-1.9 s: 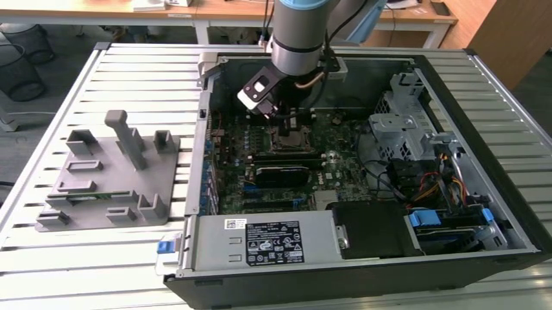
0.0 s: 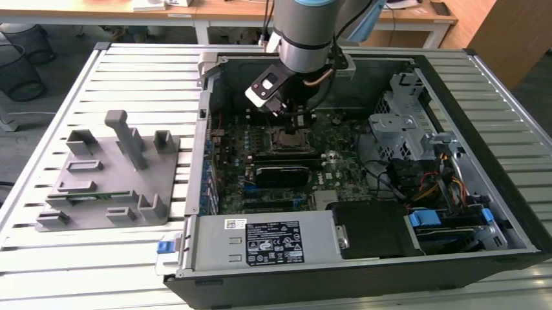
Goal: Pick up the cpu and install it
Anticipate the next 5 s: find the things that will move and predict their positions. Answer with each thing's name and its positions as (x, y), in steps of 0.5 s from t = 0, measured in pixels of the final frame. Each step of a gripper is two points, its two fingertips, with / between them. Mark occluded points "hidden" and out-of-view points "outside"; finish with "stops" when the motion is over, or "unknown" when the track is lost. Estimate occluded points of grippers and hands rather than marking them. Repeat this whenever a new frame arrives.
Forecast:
gripper: (289, 137)/(289, 137) (289, 136)/(289, 136) (290, 133)/(290, 132) (291, 126)/(291, 125) (292, 117)/(292, 117) (293, 109)/(293, 108) stops

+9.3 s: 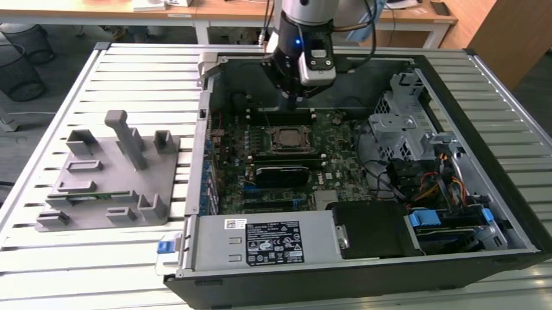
gripper: (291, 113)/(291, 113) (293, 114)/(292, 114) (292, 114)/(292, 114) (290, 114)/(289, 114) (285, 115)/(284, 115) (284, 115)/(284, 115) (284, 116)/(284, 116) (282, 116)/(282, 116) (276, 117)/(276, 117) (269, 118)/(268, 118) (261, 119)/(261, 119)

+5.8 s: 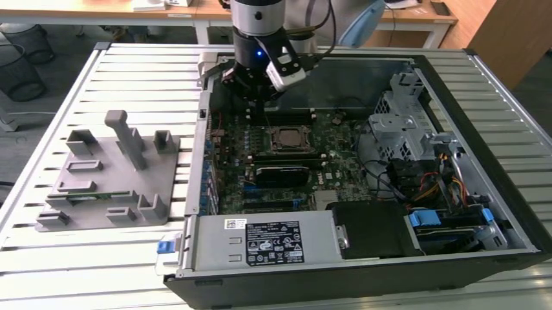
metal CPU socket lever: (267, 120) (267, 120) (267, 120) (267, 120) (267, 120) (267, 120) (267, 120) (270, 119) (274, 118) (279, 119) (285, 121)
gripper: (259, 118)/(259, 118) (258, 119)/(258, 119) (258, 118)/(257, 118) (257, 117)/(257, 117) (256, 116)/(256, 116) (256, 115)/(255, 115) (256, 114)/(256, 114) (261, 114)/(261, 114) (269, 114)/(269, 114) (278, 113)/(277, 113) (278, 114)/(278, 114)

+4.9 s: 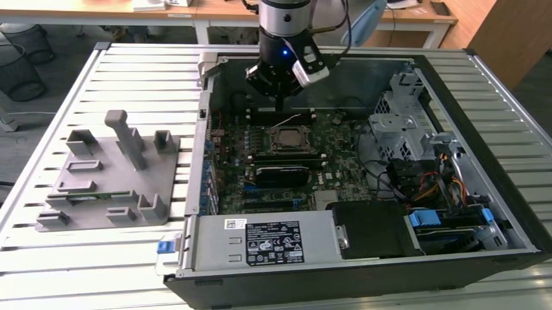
gripper: (278, 113)/(278, 113) (278, 115)/(278, 115) (280, 115)/(280, 116) (282, 116)/(282, 116) (284, 118)/(284, 118) (285, 119)/(284, 119) stops

